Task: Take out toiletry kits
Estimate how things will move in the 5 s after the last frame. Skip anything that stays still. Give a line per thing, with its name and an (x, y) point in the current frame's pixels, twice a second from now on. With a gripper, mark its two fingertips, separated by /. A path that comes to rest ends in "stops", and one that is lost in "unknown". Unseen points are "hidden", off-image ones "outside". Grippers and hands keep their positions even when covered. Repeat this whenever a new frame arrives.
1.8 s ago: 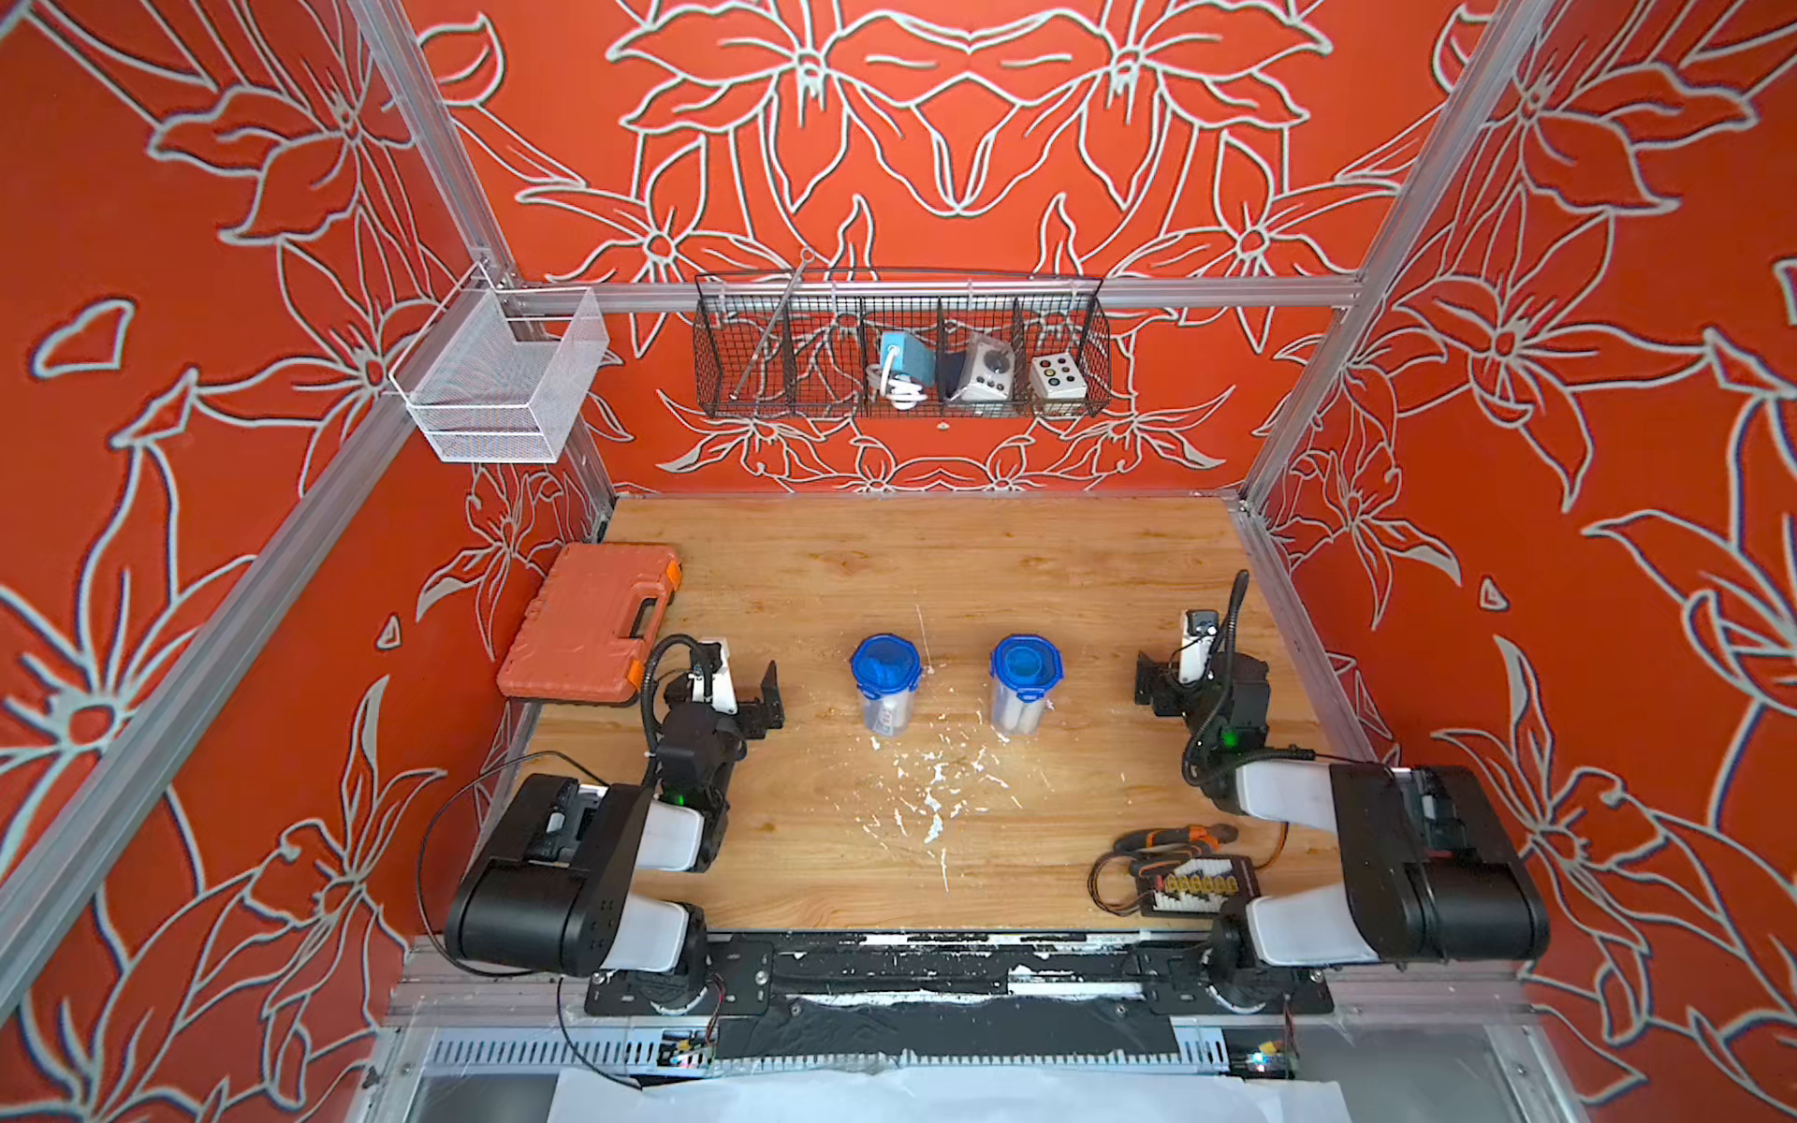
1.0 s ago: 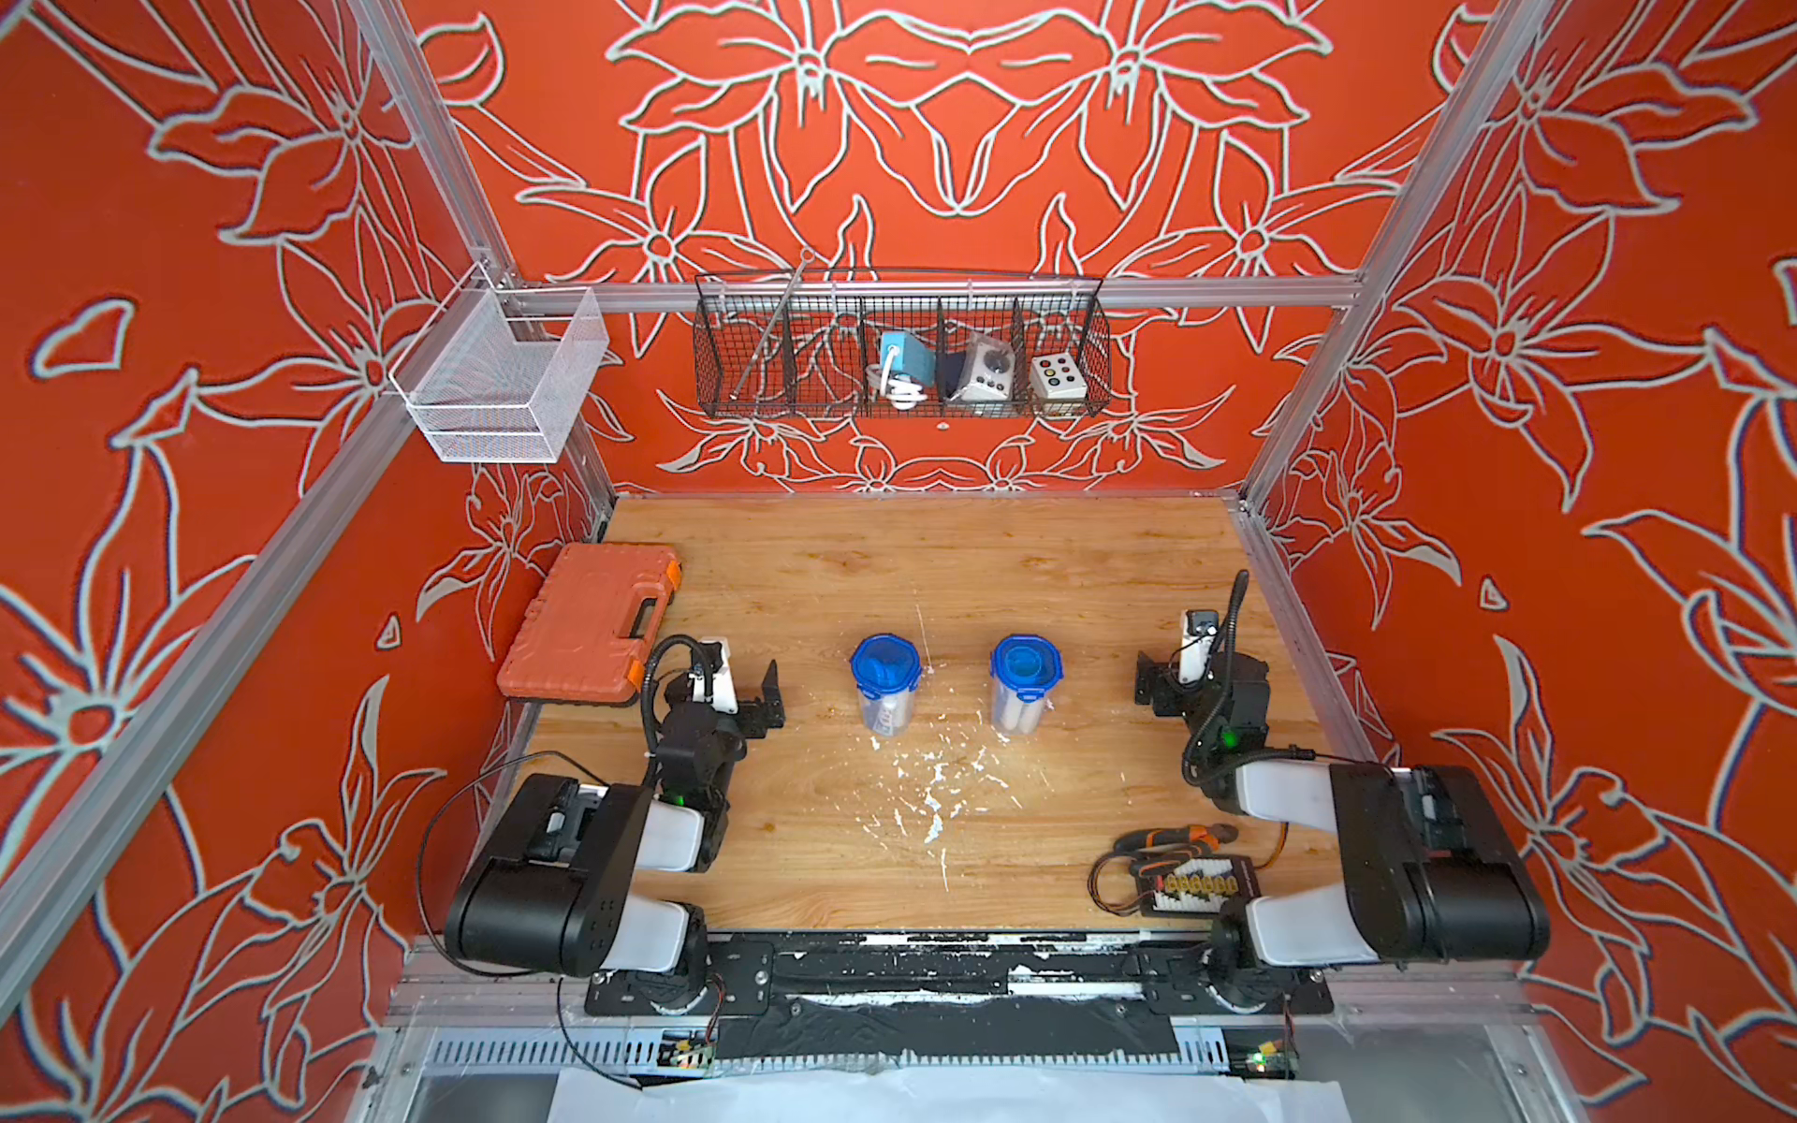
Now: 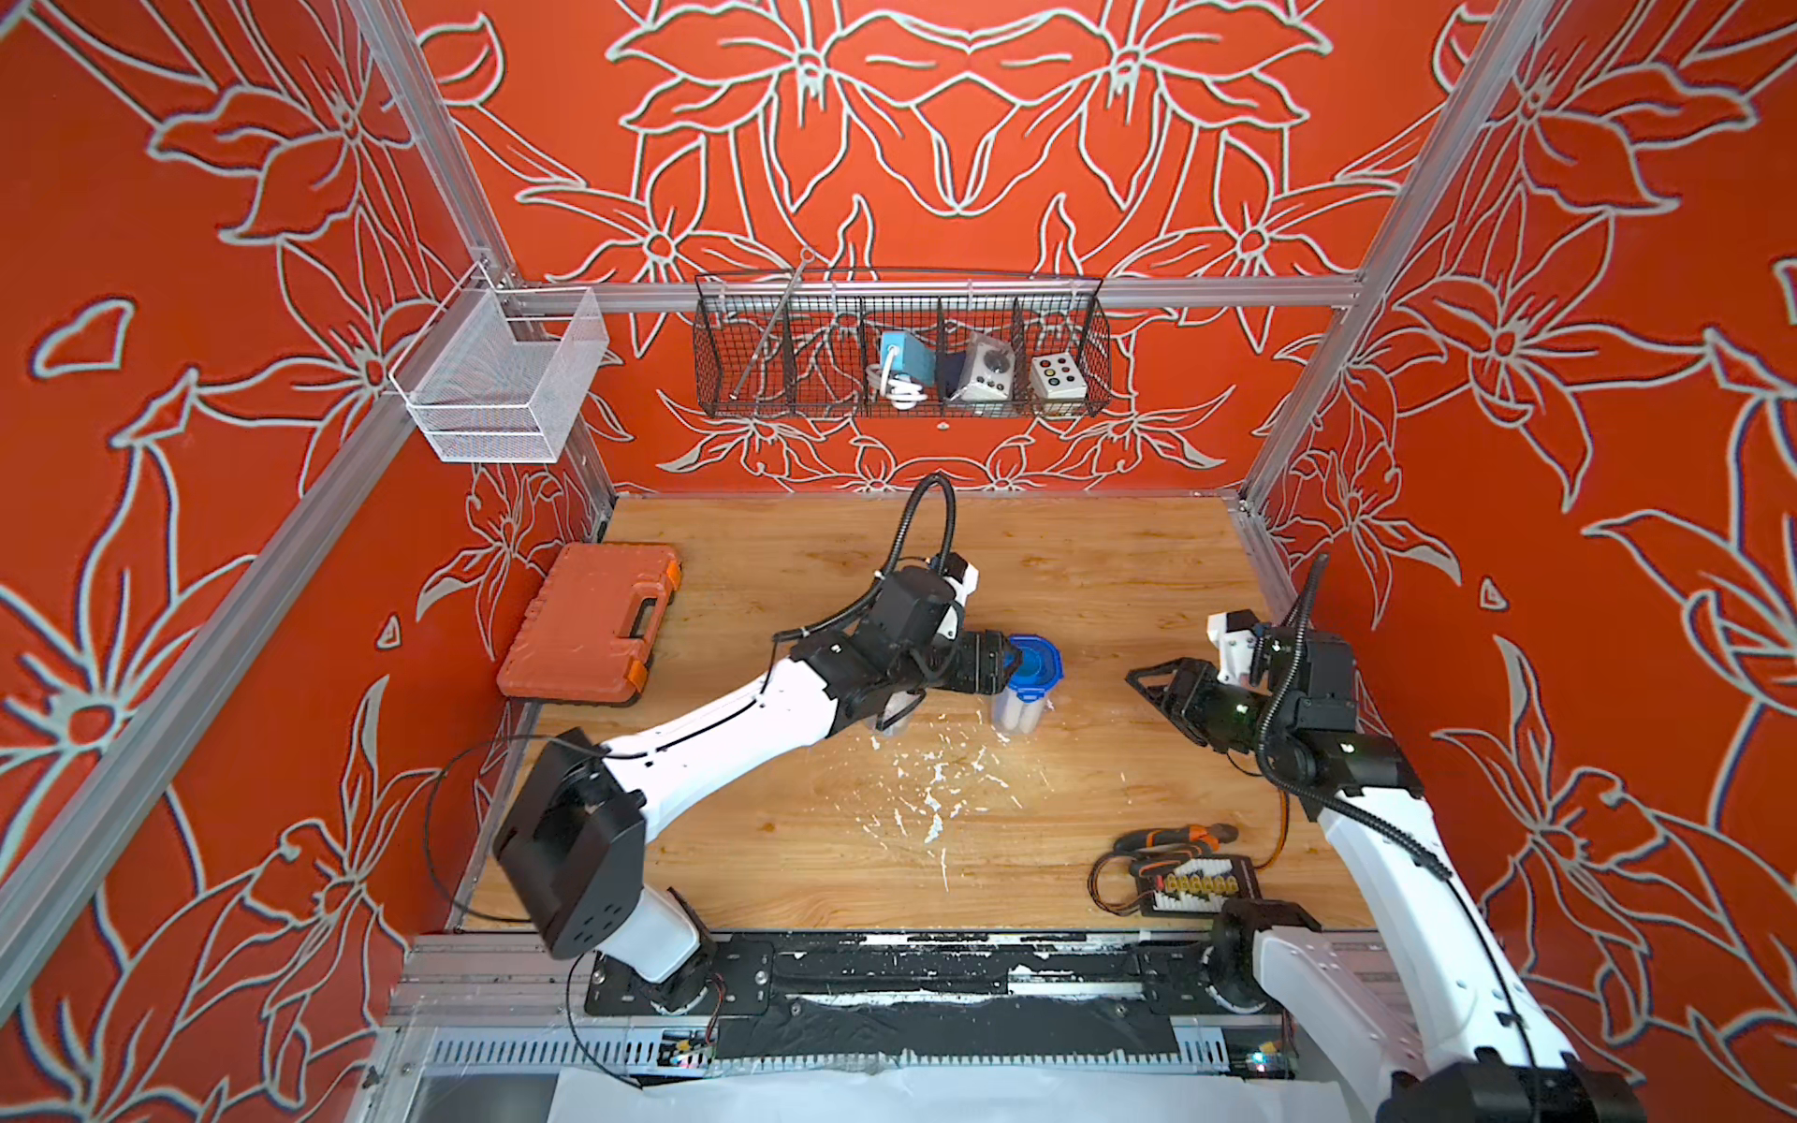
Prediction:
right gripper: (1129, 674)/(1132, 682) (1115, 668)/(1118, 677) (1088, 660)/(1091, 671) (1061, 651)/(1064, 665) (1053, 643)/(1059, 668) (1053, 646)/(1059, 668) (1066, 642)/(1072, 660) (1080, 657)/(1085, 669) (1082, 686)/(1085, 695) (1066, 669)/(1072, 681) (1063, 645)/(1069, 659)

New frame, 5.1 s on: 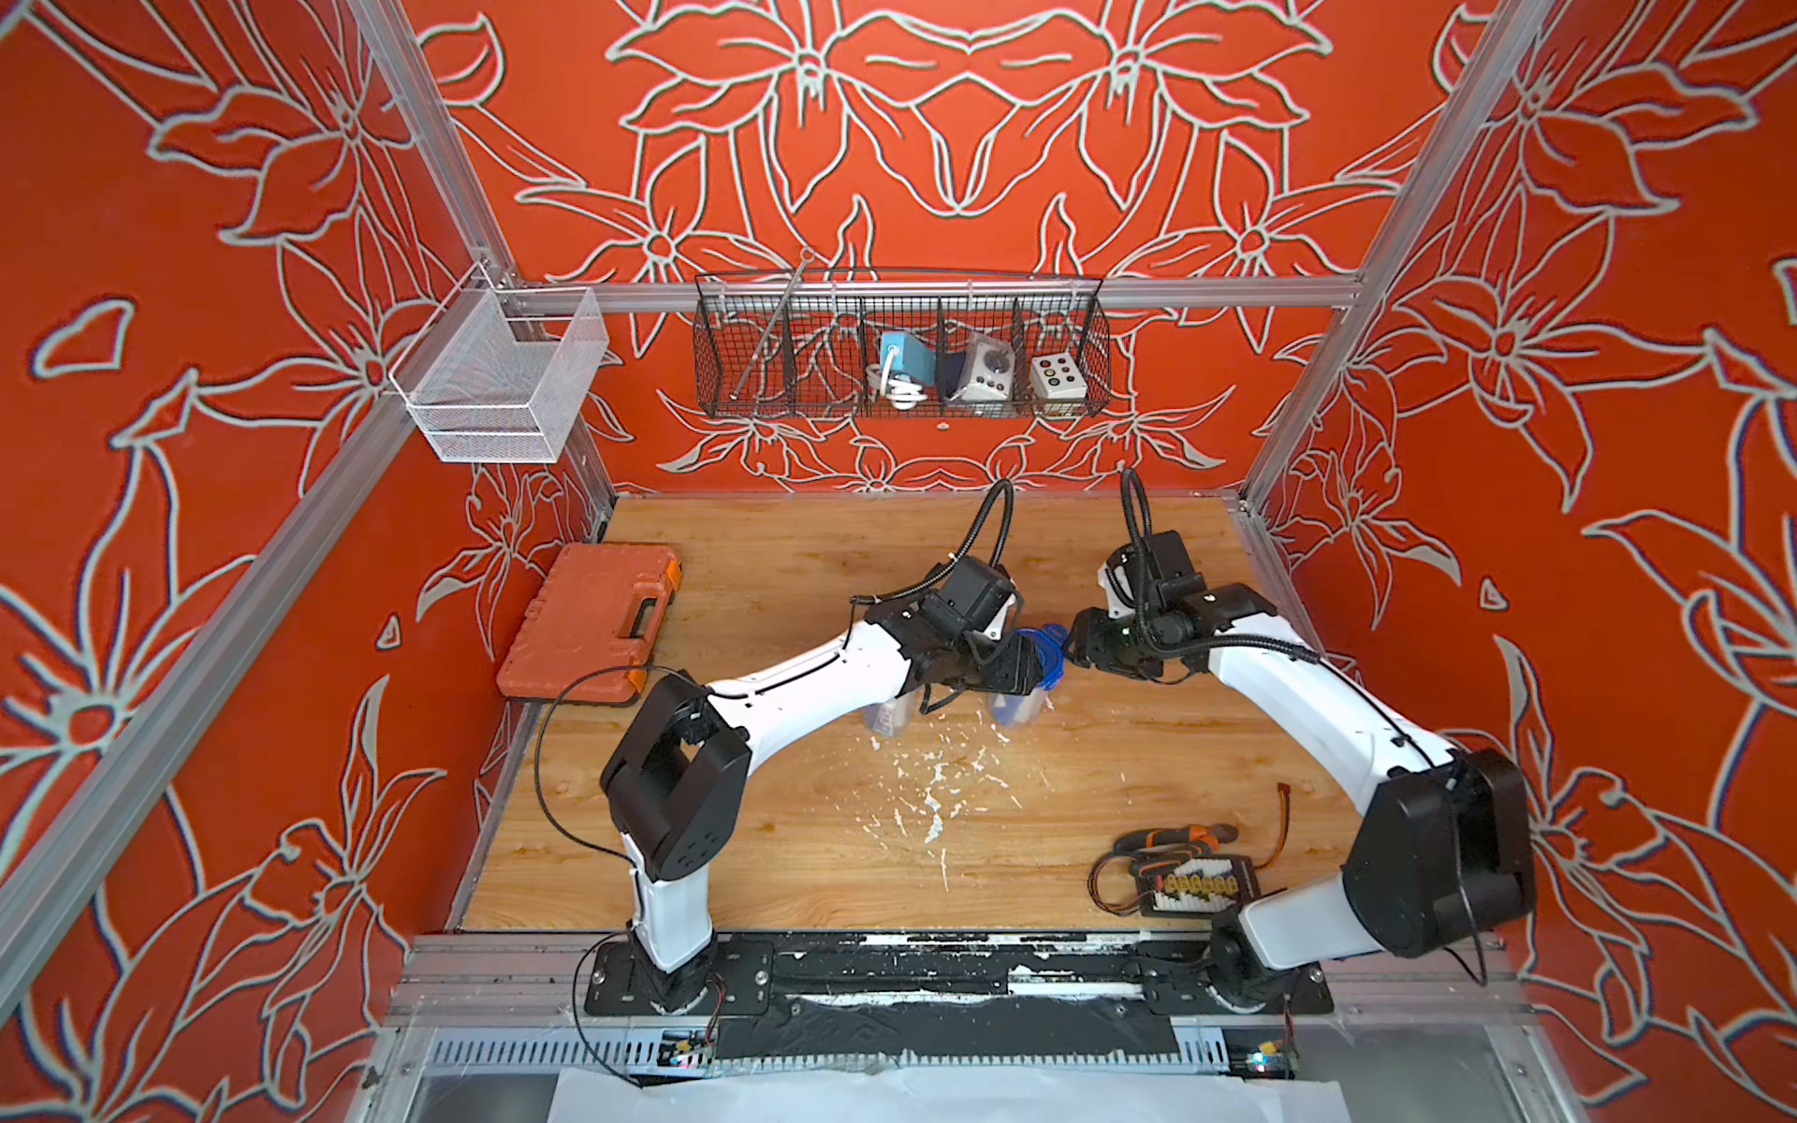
right gripper: (1064, 643)/(1070, 657) (1062, 628)/(1067, 642) (1066, 633)/(1072, 647) (1052, 625)/(1060, 641) (1028, 609)/(1033, 623) (1070, 609)/(1074, 619) (1050, 641)/(1058, 661) (1047, 643)/(1055, 665) (1048, 643)/(1053, 666) (1051, 647)/(1057, 668) (1060, 652)/(1065, 665)

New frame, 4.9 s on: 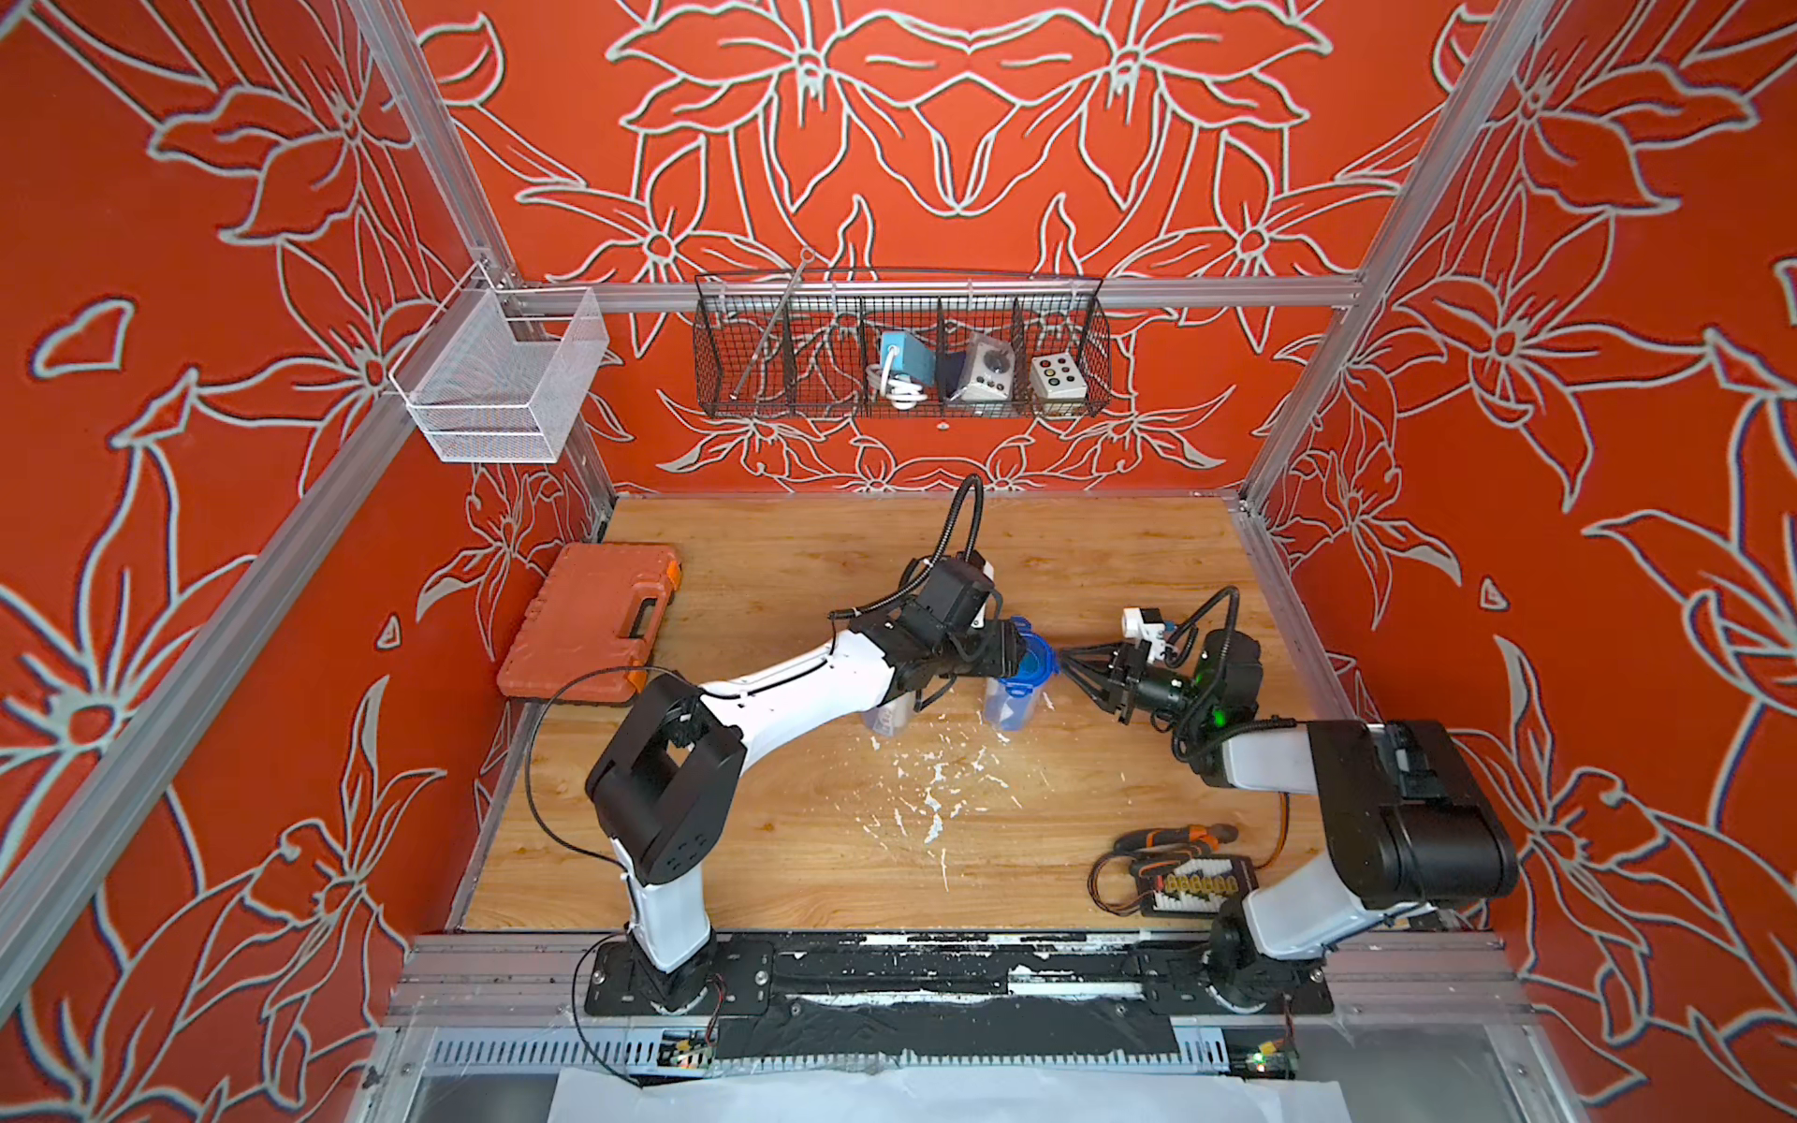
right gripper: (1056, 651)/(1061, 665) (1075, 654)/(1078, 665) (1047, 688)/(1053, 699) (1057, 668)/(1063, 681) (1056, 646)/(1067, 671) (1050, 634)/(1059, 667) (1047, 636)/(1057, 665) (1059, 659)/(1067, 675) (1059, 696)/(1064, 705) (1057, 678)/(1063, 689) (1064, 656)/(1070, 670)

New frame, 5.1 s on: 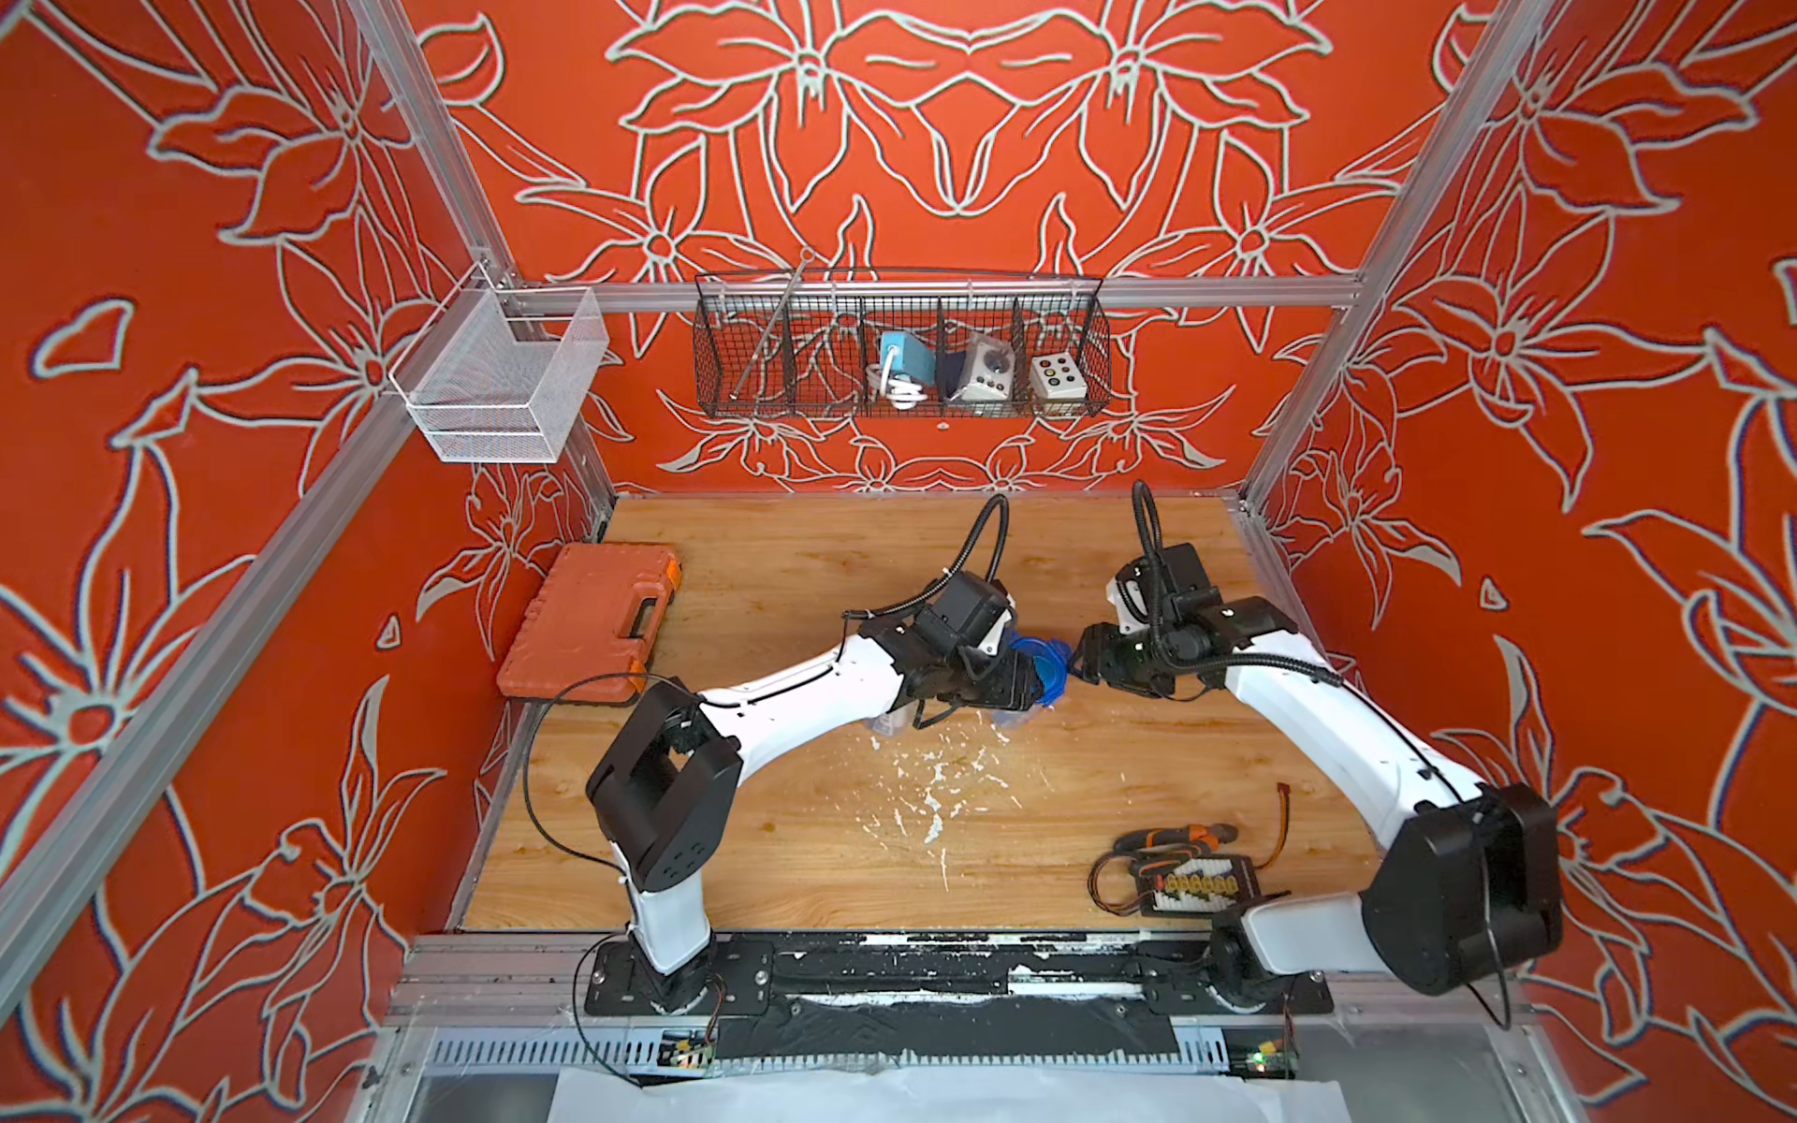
left gripper: (1042, 691)/(1028, 663) (1024, 671)/(1014, 641) (1015, 659)/(1008, 630) (1012, 655)/(1004, 624) (1002, 643)/(993, 612) stops
right gripper: (1070, 660)/(1075, 674) (1060, 652)/(1065, 664) (1049, 630)/(1055, 641) (1042, 614)/(1049, 626) (1049, 612)/(1059, 626) (1046, 632)/(1052, 655) stops

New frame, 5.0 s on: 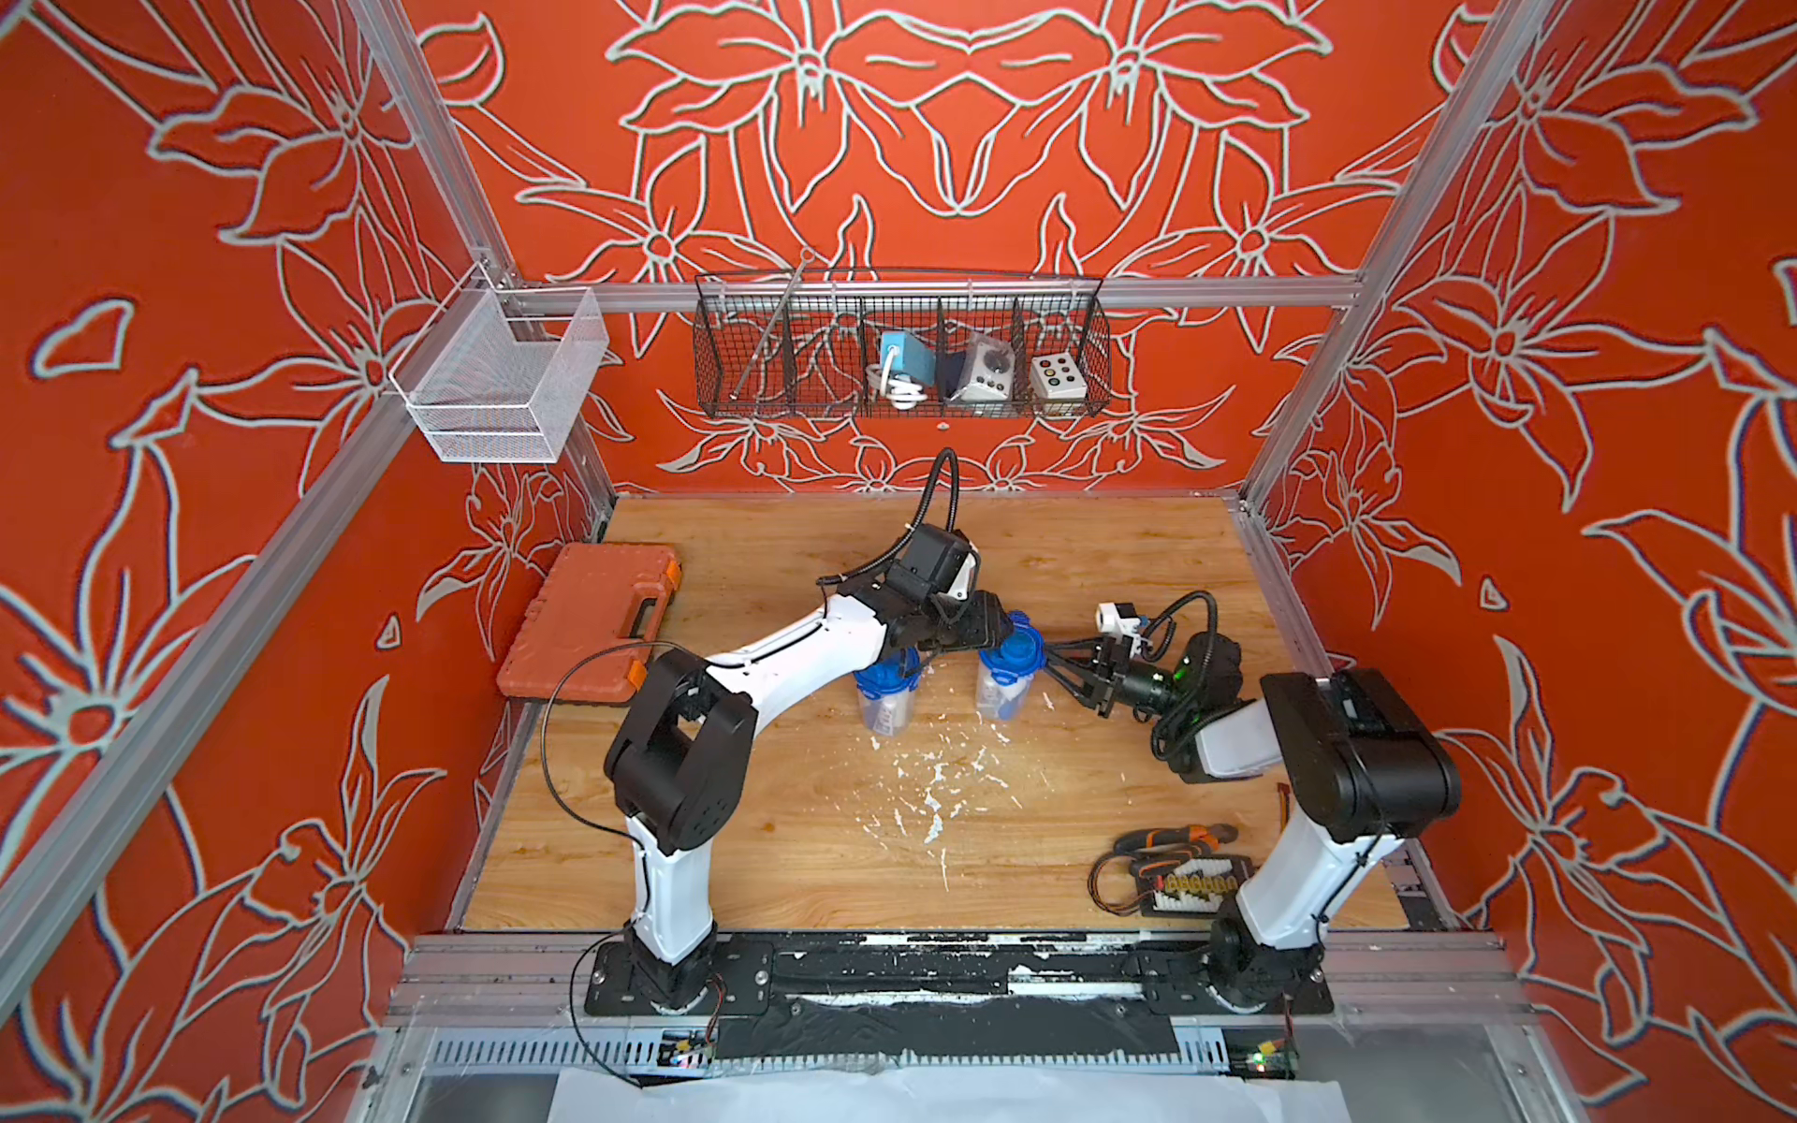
clear plastic jar: (1002, 677) (1000, 677) (1004, 684) (1005, 687) (1007, 690) (1015, 694) (1025, 699) (1027, 711) stops
blue snap lid: (1011, 649) (1008, 649) (1010, 656) (1011, 659) (1013, 662) (1021, 668) (1030, 674) (1034, 686) stops
left gripper: (1008, 632)/(997, 601) (1008, 632)/(997, 604) (1010, 634)/(1001, 604) (1011, 637)/(1002, 604) (1011, 642)/(1002, 608) (1012, 648)/(1002, 617) (1014, 654)/(1002, 626) (1020, 662)/(1006, 634) (1026, 670)/(1010, 642) stops
right gripper: (1045, 646)/(1047, 665) (1045, 654)/(1050, 663) (1045, 694)/(1048, 702) (1038, 704)/(1043, 715) (1041, 682)/(1046, 696) (1050, 669)/(1057, 683) (1061, 660)/(1070, 674) (1069, 690)/(1076, 702) (1077, 706)/(1082, 717) (1069, 739)/(1075, 748) (1040, 745)/(1059, 762)

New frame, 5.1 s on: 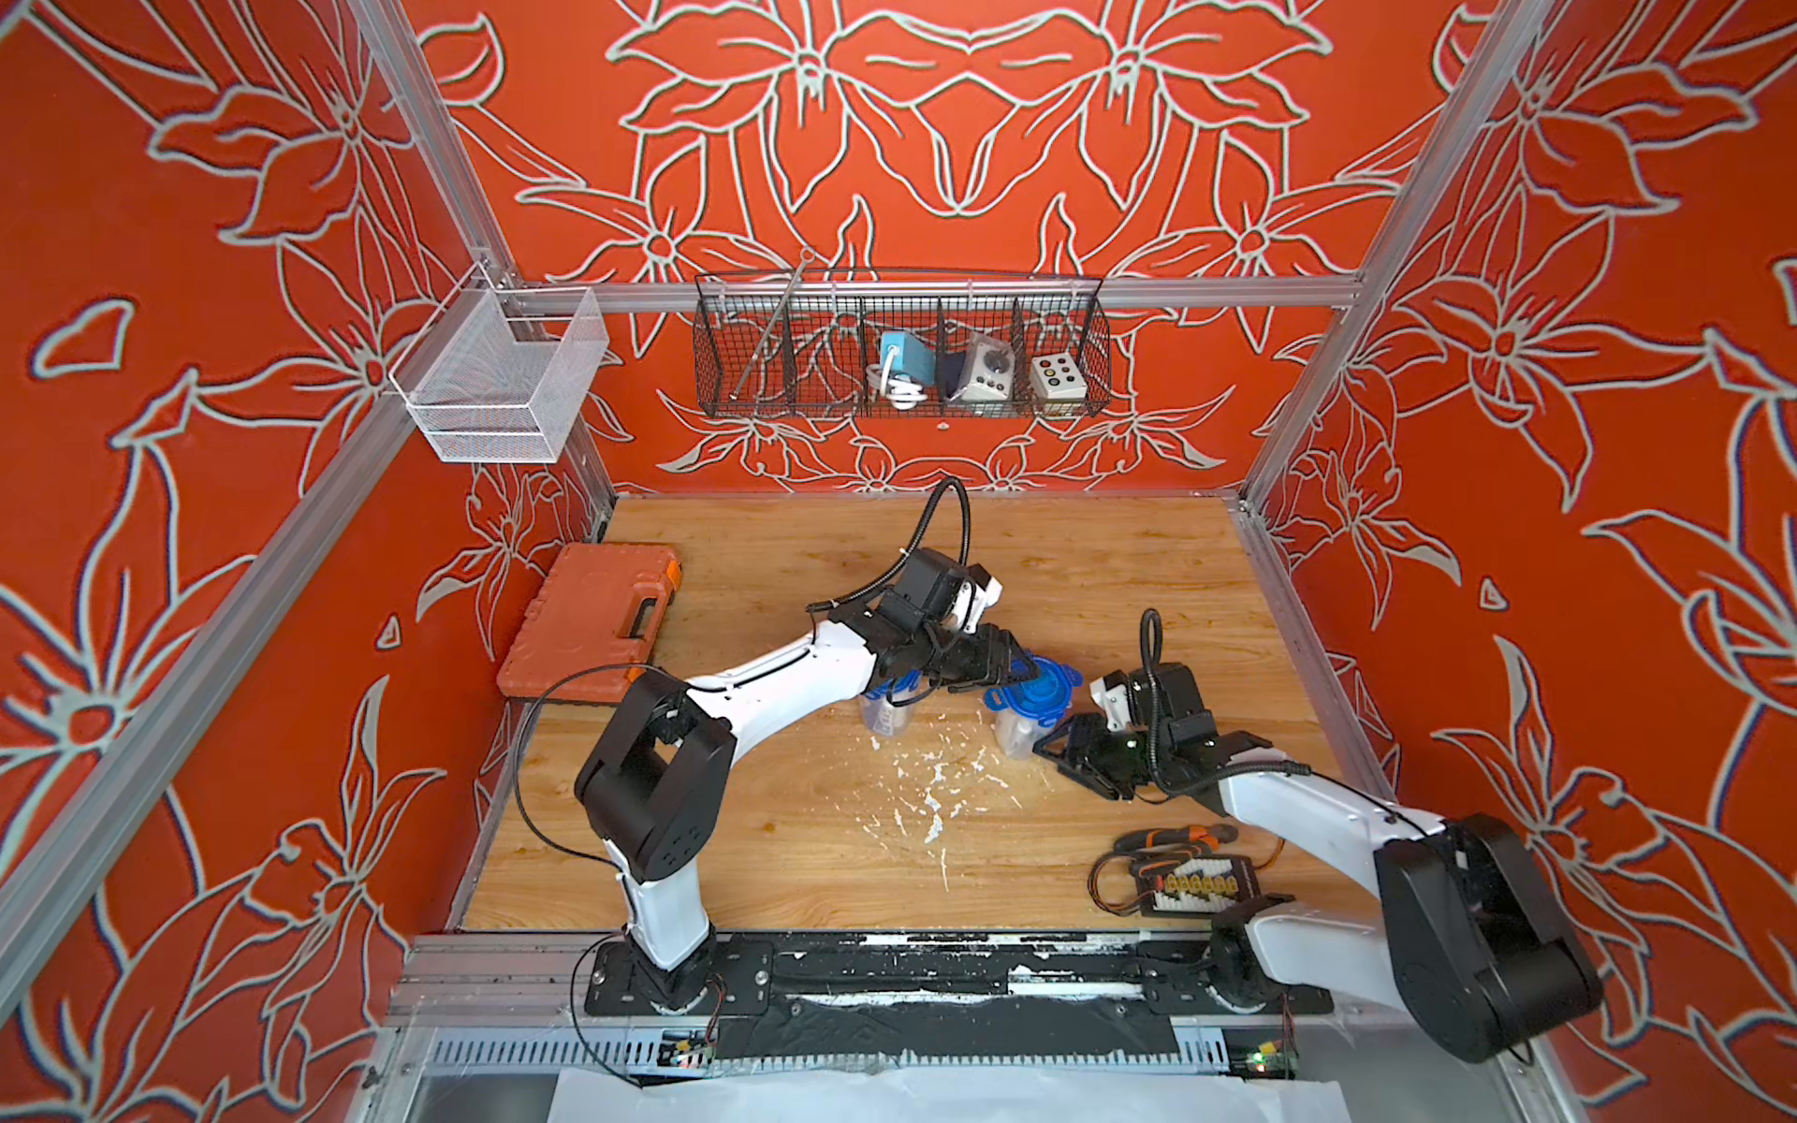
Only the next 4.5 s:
blue snap lid: (1033, 688) (1037, 677) (1042, 665) (1061, 738) (1036, 780) (1036, 780) (1036, 780) (1036, 780) (1036, 782) (1039, 800)
left gripper: (1039, 671)/(1016, 643) (1046, 674)/(1026, 647) (1053, 677)/(1036, 651) (1061, 696)/(1039, 663) (1070, 685)/(1050, 657) (1042, 620)/(1022, 596) (1038, 624)/(1016, 597) (1037, 640)/(1014, 612) (1036, 645)/(1015, 619) (1039, 658)/(1033, 637)
right gripper: (1033, 744)/(1056, 764) (1033, 738)/(1057, 758) (1033, 733)/(1059, 752) (1059, 750)/(1070, 761) (1112, 752)/(1123, 769) (1044, 724)/(1062, 758) (1021, 737)/(1039, 773) (1010, 721)/(1025, 760) (1006, 708)/(1022, 751) (1019, 716)/(1037, 761)

